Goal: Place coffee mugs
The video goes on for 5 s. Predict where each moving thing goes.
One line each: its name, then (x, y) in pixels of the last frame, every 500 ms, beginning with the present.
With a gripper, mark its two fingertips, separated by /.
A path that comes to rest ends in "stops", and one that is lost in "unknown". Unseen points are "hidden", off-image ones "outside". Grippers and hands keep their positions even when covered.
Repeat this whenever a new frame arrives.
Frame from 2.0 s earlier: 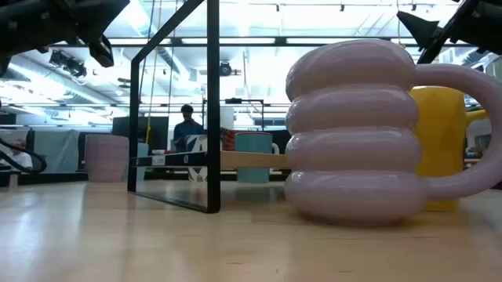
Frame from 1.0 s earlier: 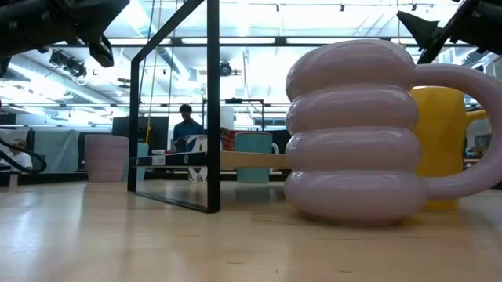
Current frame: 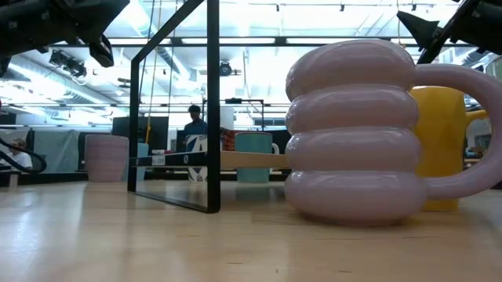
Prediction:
robot's left gripper: (129, 1)/outside outside outside (132, 3)/outside outside outside outside outside (162, 4)/outside (162, 0)/outside outside
robot's right gripper: outside/(397, 12) outside/(397, 12) outside/(397, 12) outside/(397, 13) outside/(395, 17) outside/(389, 11) (363, 3)/(354, 31) (371, 51)/(365, 67) (424, 85)/(409, 94) (447, 128)/(428, 127) (460, 135)/(453, 135)

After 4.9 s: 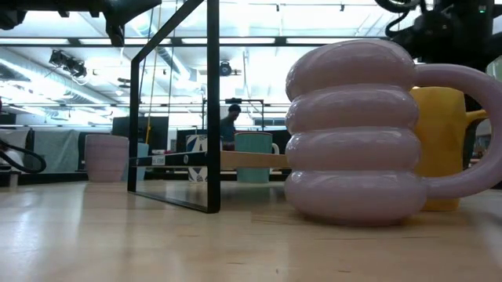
robot's left gripper: outside outside outside outside outside (166, 11)/outside (195, 47)/(198, 40) (201, 85)/(202, 82) (199, 113)/(198, 114) (206, 121)/(203, 122) (206, 138)/(199, 140)
robot's right gripper: (454, 137)/(448, 136) (463, 87)/(454, 89) (400, 87)/(394, 88) (387, 100)/(382, 102) (390, 113)/(384, 113) (390, 112)/(378, 113) (393, 77)/(376, 82) (382, 10)/(369, 21) (386, 32)/(373, 42) (385, 45)/(372, 55) (396, 51)/(380, 60)

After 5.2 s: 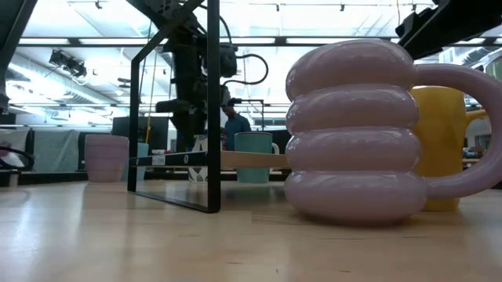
white mug with blue pattern: (205, 158) (220, 135) (236, 111) (252, 88) (295, 104) (307, 117) (309, 123) (309, 125) (309, 126) (311, 127) hidden
robot's left gripper: (200, 145)/(192, 148) (199, 151)/(194, 153) (208, 128)/(207, 128) (260, 74)/(261, 72) (295, 91)/(295, 90) (304, 110)/(304, 110) (308, 115)/(308, 115) (303, 122)/(303, 122) (305, 121)/(305, 121) (313, 117)/(313, 117) (316, 113)/(319, 114)
robot's right gripper: (400, 55)/(383, 64) (402, 53)/(385, 61) (412, 42)/(393, 52) (424, 15)/(404, 31) (426, 15)/(405, 32) (425, 17)/(405, 34) (423, 20)/(403, 35) (422, 15)/(402, 31) stops

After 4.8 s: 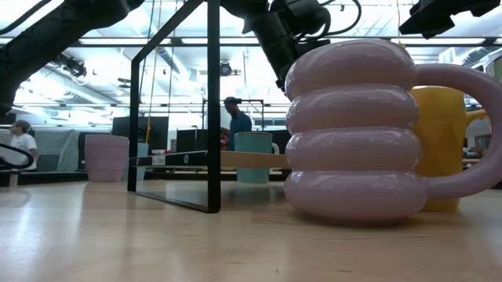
teal mug: (255, 157) (255, 157) (255, 157) (255, 157) (255, 157) (250, 157) (244, 146) (250, 129) (264, 123) (271, 121) (272, 122)
robot's left gripper: (314, 115)/(316, 115) (316, 110)/(320, 110) (297, 86)/(299, 84) (264, 109)/(264, 108) (243, 123)/(238, 123) (237, 146)/(229, 148) (232, 138)/(231, 138) (257, 108)/(258, 107) (269, 103)/(271, 102) (275, 100)/(277, 99) (277, 103)/(278, 101)
robot's right gripper: (422, 15)/(401, 30) (422, 15)/(401, 30) (417, 8)/(397, 23) (423, 5)/(401, 22) stops

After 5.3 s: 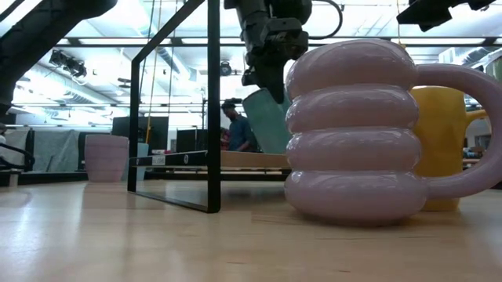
pink tapered mug with thin grooves: (107, 158) (107, 158) (107, 158) (107, 158) (107, 158) (107, 158) (107, 156) (115, 145) (162, 136) (208, 127) (238, 122)
robot's left gripper: (278, 105)/(280, 104) (282, 108)/(287, 103) (263, 80)/(265, 75) (210, 83)/(211, 81) (139, 110)/(143, 110) (113, 127)/(118, 130) (110, 147)/(113, 151) (129, 130)/(130, 130) (201, 100)/(202, 99) (242, 102)/(243, 101) (245, 109)/(247, 106)
robot's right gripper: (421, 4)/(399, 19) (421, 4)/(399, 19) (421, 4)/(399, 19) (423, 3)/(401, 19) outside/(400, 13) outside/(402, 13) outside/(402, 13) outside/(402, 12) outside/(397, 8) stops

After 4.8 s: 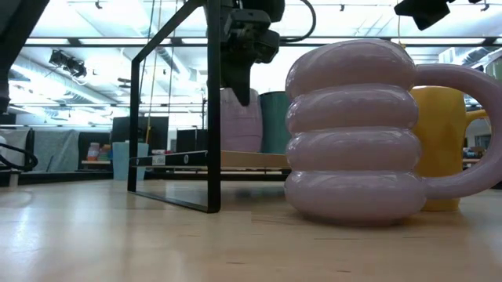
light blue mug: (130, 161) (130, 161) (130, 161) (130, 161) (130, 161) (130, 161) (129, 161) (125, 160) (128, 147) (164, 109) (166, 98)
robot's left gripper: (244, 107)/(245, 106) (249, 109)/(254, 103) (253, 101)/(257, 94) (227, 77)/(226, 73) (169, 114)/(172, 114) (137, 129)/(141, 131) (130, 145)/(130, 148) (126, 154)/(126, 154) (133, 138)/(134, 138) (168, 91)/(169, 89) (178, 73)/(178, 71)

